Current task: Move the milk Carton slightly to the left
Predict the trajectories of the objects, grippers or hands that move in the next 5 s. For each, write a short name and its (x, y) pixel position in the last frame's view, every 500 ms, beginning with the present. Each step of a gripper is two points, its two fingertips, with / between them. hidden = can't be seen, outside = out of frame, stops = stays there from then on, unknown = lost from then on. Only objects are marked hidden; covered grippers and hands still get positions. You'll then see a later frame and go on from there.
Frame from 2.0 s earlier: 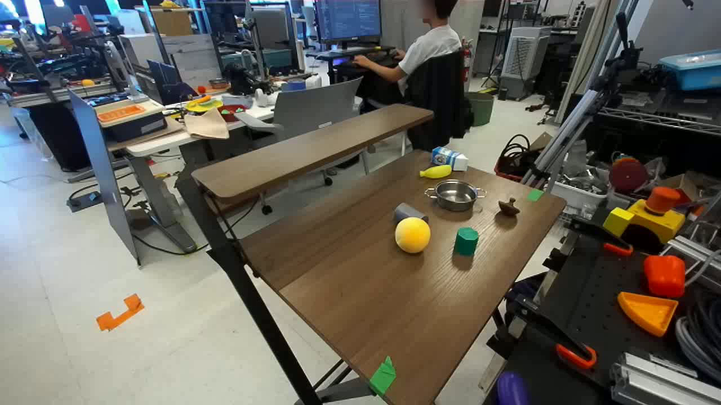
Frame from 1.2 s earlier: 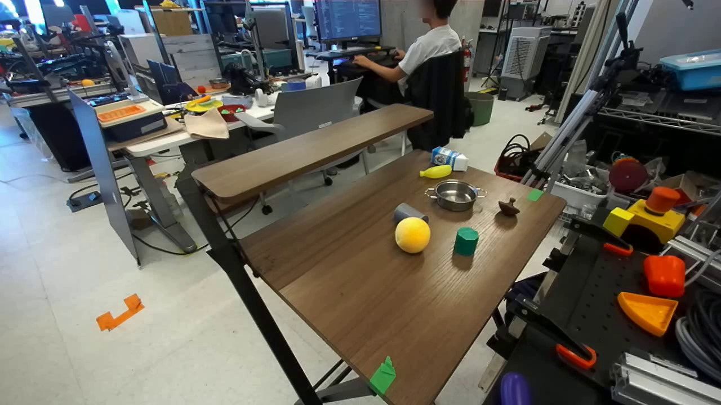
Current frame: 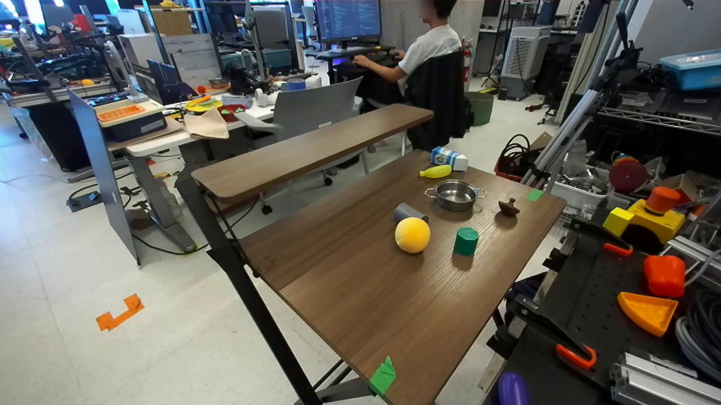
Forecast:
gripper: (585, 32)/(547, 25) (556, 44)/(519, 48) (529, 31)/(495, 38) (503, 61)/(476, 71) (493, 90)/(471, 99) (466, 122)/(446, 130) (462, 132)/(443, 140) (455, 148)/(437, 155) (452, 149)/(433, 157) stops

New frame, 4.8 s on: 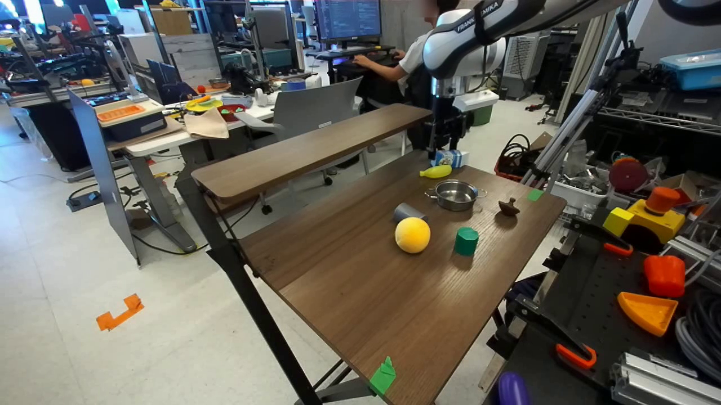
blue and white milk carton: (449, 159) (447, 161) (448, 149) (449, 137) (460, 150) (468, 168) (464, 174) (460, 181) (457, 189) (456, 202) (455, 214)
gripper: (453, 152)/(434, 159) (450, 158)/(438, 163) (448, 154)/(439, 157) (451, 136)/(444, 139) (461, 148)/(455, 153) (466, 166)/(463, 173) (456, 174)/(453, 184) (449, 175)/(446, 184) (455, 187)/(452, 197) (450, 204)/(447, 213) (443, 198)/(438, 217)

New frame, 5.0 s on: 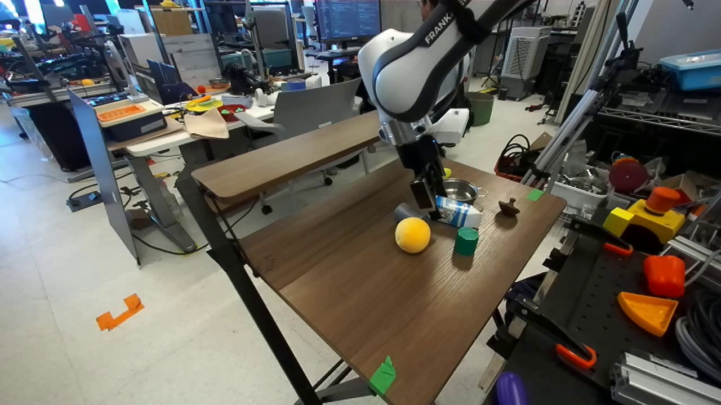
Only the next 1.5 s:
gripper: (443, 198)/(438, 217) (442, 187)/(437, 208) (449, 156)/(445, 176) (458, 148)/(454, 166)

